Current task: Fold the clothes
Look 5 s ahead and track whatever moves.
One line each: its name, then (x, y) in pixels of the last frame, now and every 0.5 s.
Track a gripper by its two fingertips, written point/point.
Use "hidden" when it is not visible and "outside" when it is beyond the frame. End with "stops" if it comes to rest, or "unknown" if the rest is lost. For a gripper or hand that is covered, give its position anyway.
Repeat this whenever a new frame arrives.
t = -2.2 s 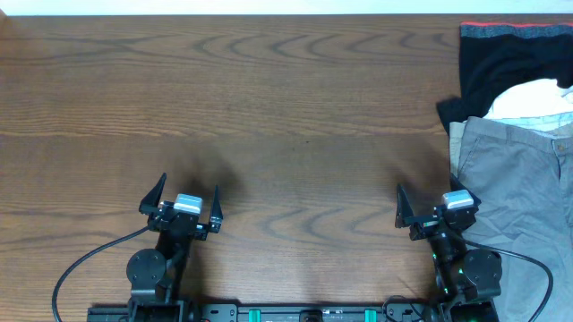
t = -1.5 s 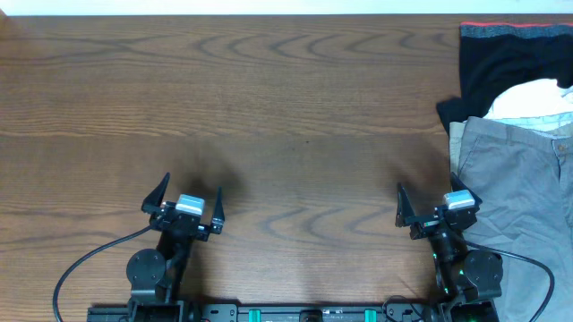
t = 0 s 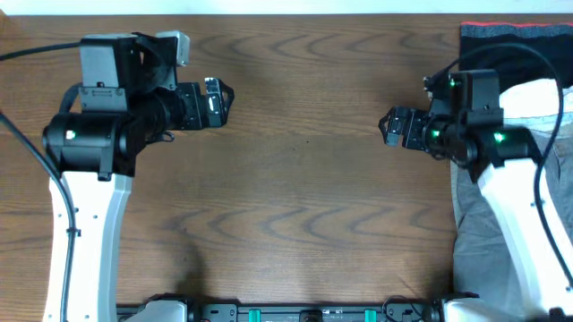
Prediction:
grey shorts: (519, 219) (519, 219) (519, 219) (519, 219) (519, 219) (519, 219) (519, 219) (519, 218) (513, 208) (488, 186) (427, 166)
robot's left gripper: (190, 96)/(236, 96) (307, 114)/(346, 130) (350, 116)/(387, 128) (305, 129)/(345, 136) (301, 128)/(340, 136) (301, 128)/(340, 136) (301, 128)/(340, 136) (301, 128)/(340, 136) (278, 118)/(319, 125) (221, 98)/(266, 100) (201, 108)/(248, 110)
robot's right gripper: (383, 123)/(424, 131) (471, 106)/(507, 135) (496, 103)/(526, 129) (460, 111)/(486, 128) (474, 128)/(490, 137) (479, 131)/(494, 140) (463, 120)/(477, 129) (472, 129)/(472, 129) (477, 99)/(477, 99) (416, 64)/(416, 64) (307, 51)/(307, 51)

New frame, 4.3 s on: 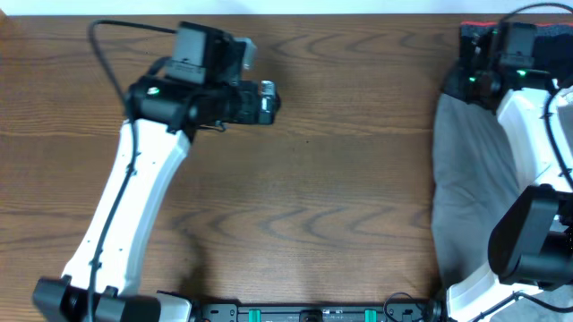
grey shorts: (506, 197) (461, 170) (403, 167) (392, 170) (390, 170) (386, 169) (295, 166) (266, 166) (265, 162) (266, 157) (266, 157)
robot's left gripper: (235, 100)/(279, 104) (213, 103)/(259, 105) (176, 110)/(225, 109) (195, 87)/(239, 88) (239, 111)/(274, 112) (241, 121)/(242, 121) (133, 170)/(134, 170) (104, 151)/(116, 143) (158, 117)/(183, 111) (184, 111)/(213, 112) (198, 124)/(210, 124)
robot's right gripper: (445, 79)/(445, 79) (353, 48)/(353, 48) (244, 85)/(270, 79) (317, 77)/(351, 78) (354, 93)/(390, 98) (355, 98)/(392, 101) (366, 100)/(393, 103) (368, 128)/(368, 128) (365, 94)/(365, 94) (341, 76)/(349, 79) (351, 111)/(356, 112)

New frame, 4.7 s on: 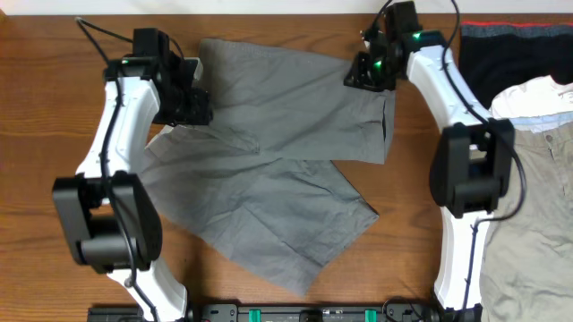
grey shorts: (266, 157) (266, 157) (264, 157) (287, 147) (299, 142) (299, 142) (299, 142) (299, 142) (299, 142) (298, 144) (295, 148)
robot's left gripper: (189, 116)/(212, 117) (193, 134)/(194, 134) (171, 137)/(172, 137) (158, 140)/(181, 136) (162, 168)/(188, 162) (165, 207)/(189, 197) (188, 198)/(189, 197) (187, 195)/(192, 193) (185, 190)/(192, 187) (189, 196)/(189, 196) (176, 190)/(176, 190)
robot's right gripper: (345, 84)/(353, 85) (342, 153)/(347, 153) (333, 184)/(335, 183) (364, 133)/(370, 134) (358, 152)/(374, 153) (367, 155)/(388, 156) (373, 182)/(395, 185) (376, 233)/(396, 239) (363, 248)/(384, 257) (372, 251)/(372, 251) (383, 230)/(383, 230)

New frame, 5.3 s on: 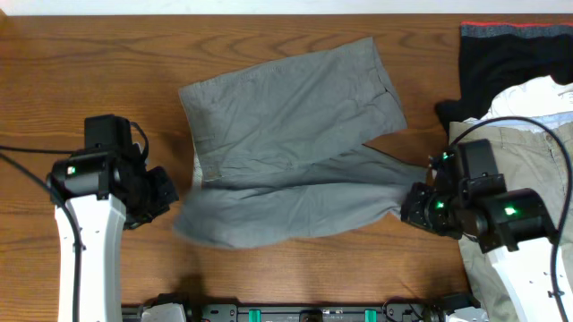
grey shorts: (293, 150) (294, 157) (294, 157) (294, 157) (294, 157) (296, 153) (302, 161) stops
robot's left gripper: (165, 205)/(166, 204) (161, 214)/(171, 209) (207, 263)/(218, 254) (212, 269)/(225, 258) (219, 264)/(220, 263) (204, 232)/(204, 231) (194, 233)/(195, 233) (192, 234)/(193, 233) (192, 234)/(193, 233) (192, 234)/(193, 233) (192, 243)/(193, 242)
robot's right gripper: (403, 210)/(403, 210) (404, 201)/(404, 201) (406, 205)/(406, 205) (407, 204)/(407, 204) (407, 202)/(407, 202) (414, 204)/(414, 204) (400, 240)/(424, 249) (398, 270)/(415, 278) (386, 273)/(404, 286) (395, 275)/(398, 278) (402, 264)/(402, 264)

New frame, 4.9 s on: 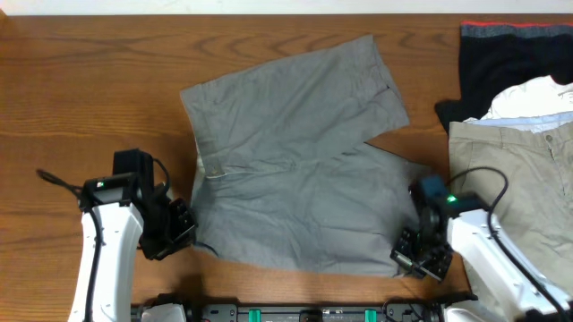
grey shorts: (302, 165) (289, 156) (295, 124) (288, 114) (286, 114) (284, 114) (283, 114) (283, 114) (284, 125) (277, 147) (276, 147)
robot's left gripper: (193, 241)/(193, 241) (189, 243)/(190, 243) (182, 175)/(182, 175) (185, 136)/(186, 135) (177, 125)/(178, 125) (170, 127)/(174, 124) (156, 142)/(173, 131) (203, 153)/(221, 149) (202, 167)/(218, 163) (172, 163)/(192, 156) (207, 162)/(227, 158)
robot's right gripper: (401, 273)/(401, 273) (406, 186)/(406, 186) (380, 82)/(380, 82) (367, 47)/(367, 47) (361, 50)/(362, 51) (356, 55)/(359, 58) (359, 56)/(372, 68) (360, 103)/(368, 106) (361, 123)/(367, 124) (342, 168)/(353, 168) (347, 133)/(353, 133)

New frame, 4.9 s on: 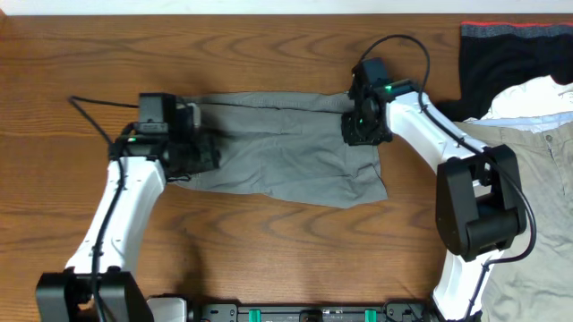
robot's left gripper: (201, 160)/(221, 156) (209, 164)/(229, 161) (209, 167)/(229, 163) (208, 167)/(229, 164) (208, 168)/(229, 165) (210, 163)/(227, 160) (222, 138)/(223, 138) (216, 115)/(217, 115) (208, 117)/(209, 116) (207, 120)/(210, 117) (204, 132)/(216, 127)
robot's right gripper: (347, 138)/(355, 138) (336, 90)/(341, 90) (368, 106)/(385, 107) (365, 116)/(376, 117) (357, 81)/(360, 82) (370, 95)/(375, 97) (367, 110)/(367, 110) (320, 131)/(326, 130) (313, 126)/(317, 125) (325, 96)/(331, 95) (357, 91)/(362, 91)

